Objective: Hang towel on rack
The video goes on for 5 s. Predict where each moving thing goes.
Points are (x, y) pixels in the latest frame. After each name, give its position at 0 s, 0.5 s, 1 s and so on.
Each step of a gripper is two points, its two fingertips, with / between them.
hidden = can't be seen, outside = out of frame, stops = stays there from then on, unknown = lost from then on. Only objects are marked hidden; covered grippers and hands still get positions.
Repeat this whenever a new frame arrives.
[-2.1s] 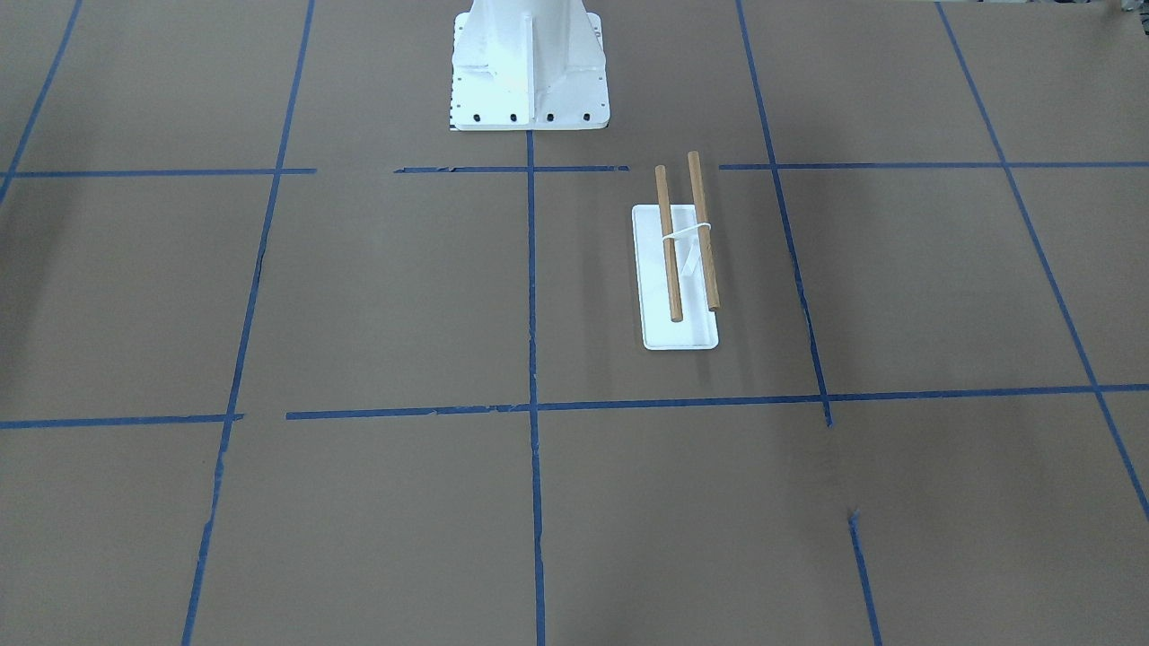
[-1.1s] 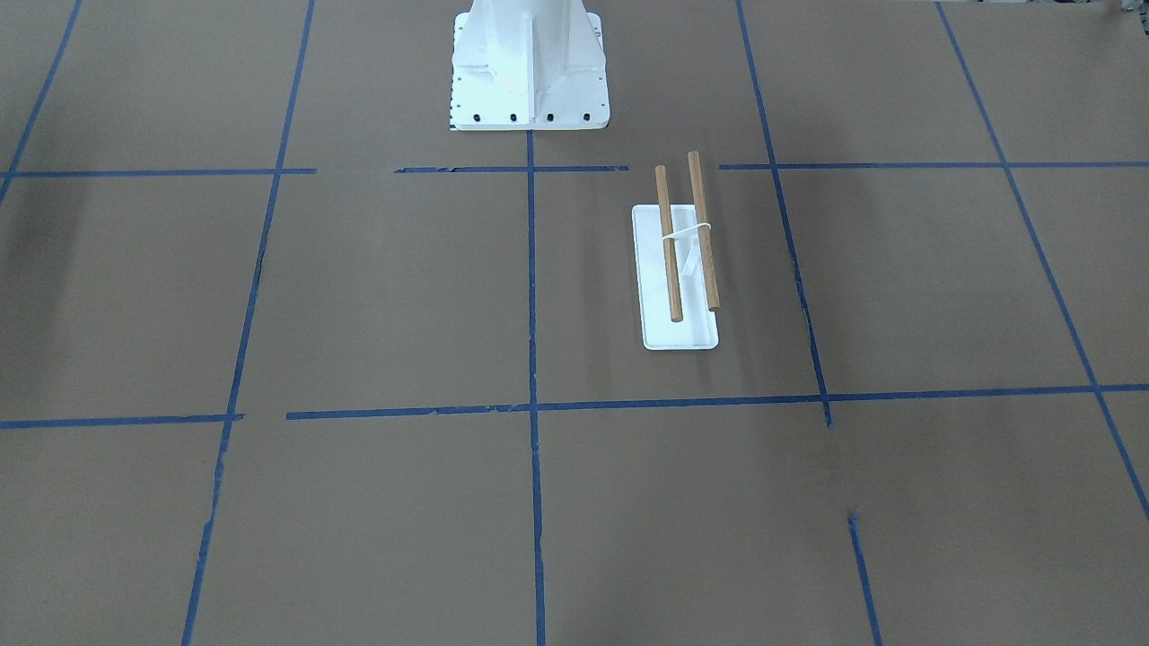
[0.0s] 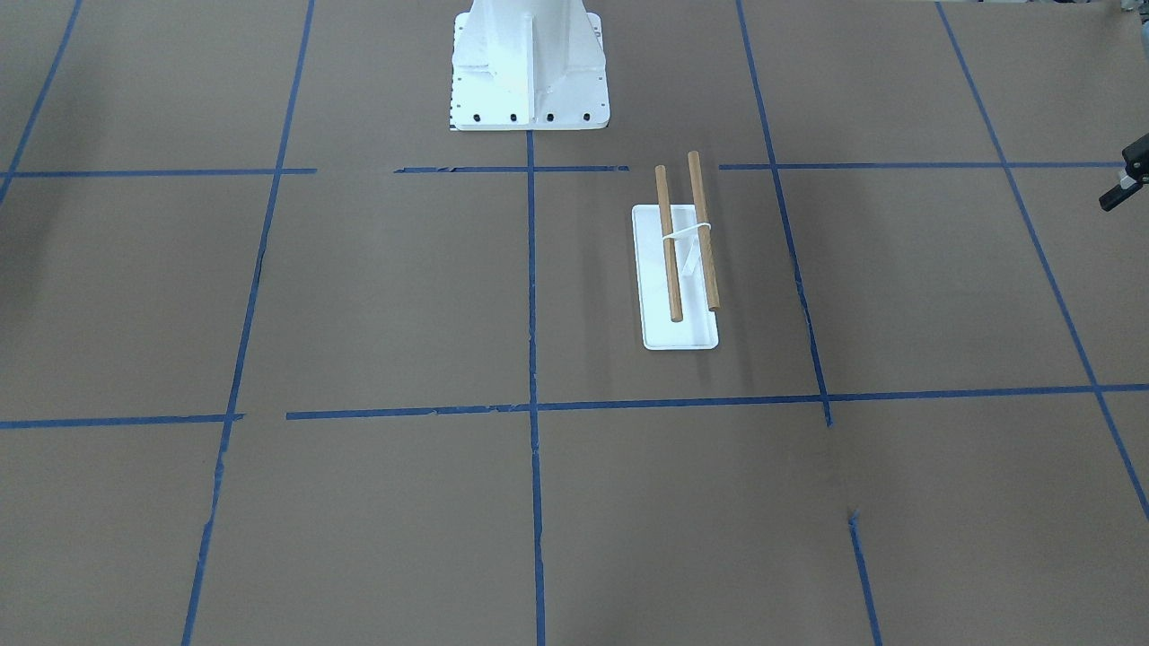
purple towel: hidden hidden hidden hidden (5, 336) (60, 333) (131, 329) (240, 314) (360, 295) (412, 277) (433, 260)
robot's left gripper: outside/(1108, 211) outside/(1102, 209) outside/(1102, 209) outside/(1102, 208) outside/(1085, 215) (1024, 271)/(961, 243) (808, 261)/(754, 259) (669, 246)/(617, 263) (600, 230)/(555, 260) (576, 217)/(541, 256) (562, 218)/(530, 260)
robot's right gripper: outside outside outside outside outside outside (62, 279)/(59, 280) (226, 249)/(224, 251) (354, 238)/(352, 240) (389, 222)/(387, 224) (426, 196)/(424, 197)

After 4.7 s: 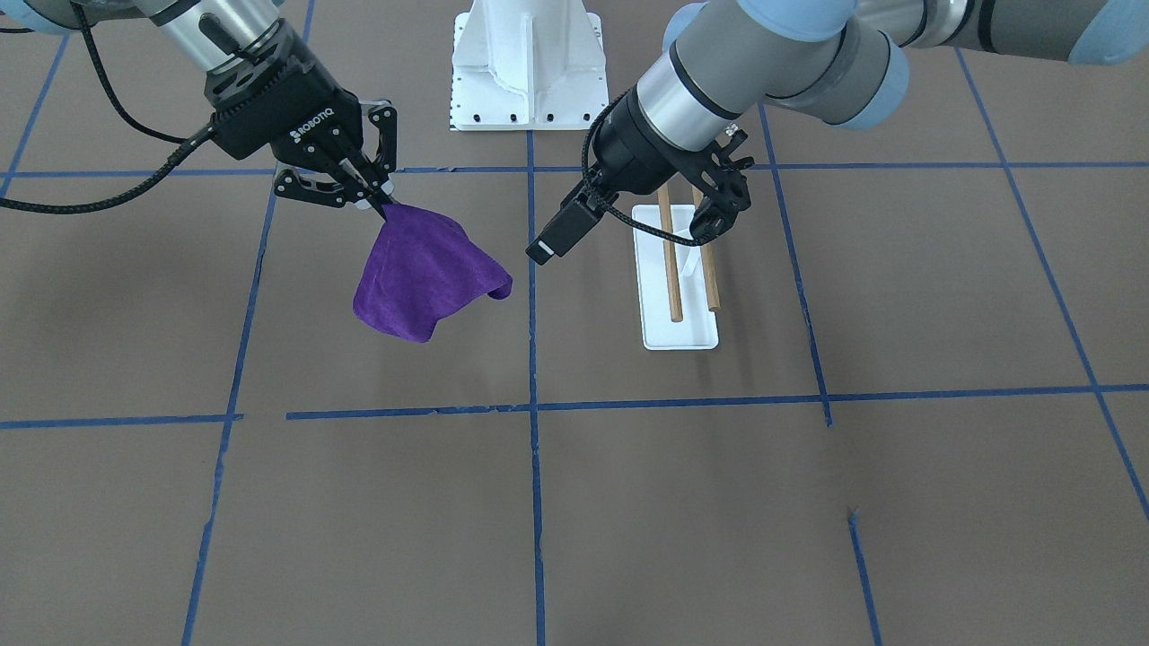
purple towel: (424, 271) (438, 255) (452, 239) (464, 226) (474, 226) (597, 269) (617, 280) (635, 284) (654, 287) (674, 290) (680, 291)
robot's left gripper: (569, 214)/(536, 255) (561, 219)/(529, 260) (554, 222)/(528, 254) (536, 233)/(535, 234) (542, 231)/(541, 232) (588, 212)/(587, 213) (656, 223)/(655, 224) (774, 256)/(774, 256) (837, 275)/(835, 276) (869, 274)/(838, 284) (984, 263)/(920, 260)
robot's right gripper: (401, 215)/(398, 217) (435, 186)/(432, 188) (443, 172)/(441, 174) (444, 173)/(441, 174) (446, 169)/(439, 174) (424, 167)/(366, 203) (364, 244)/(289, 270) (244, 293)/(159, 318) (88, 304)/outside outside outside

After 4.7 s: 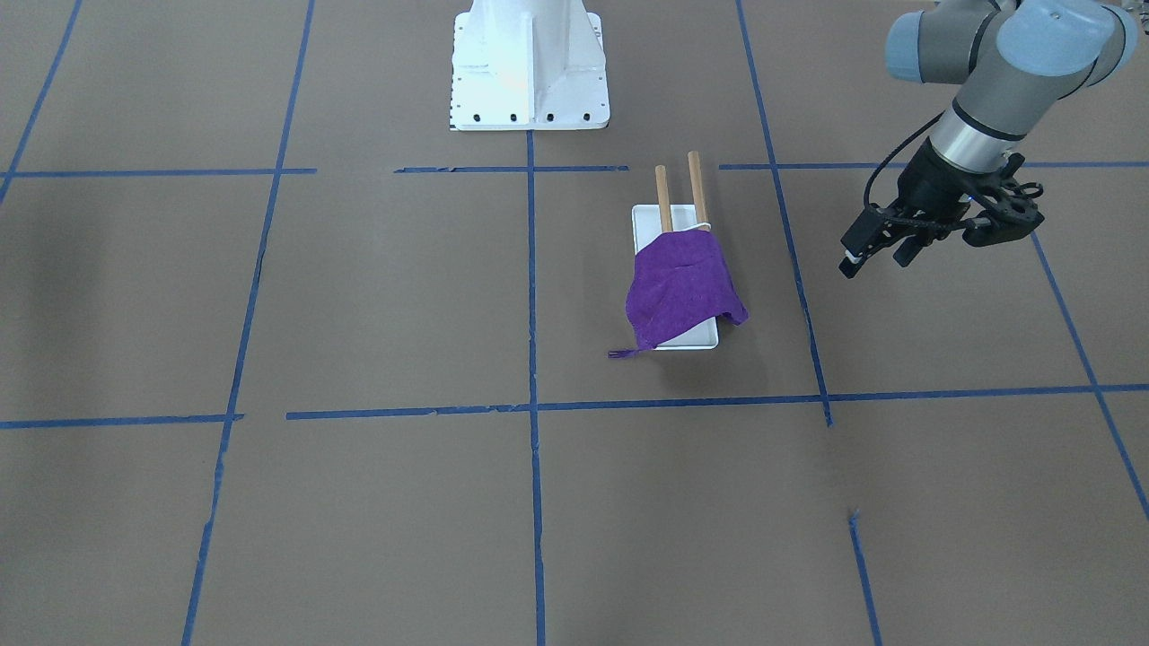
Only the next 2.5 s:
robot's left gripper: (897, 267)/(850, 275) (1034, 260)/(964, 252) outside/(1113, 222) outside/(1143, 206) outside outside

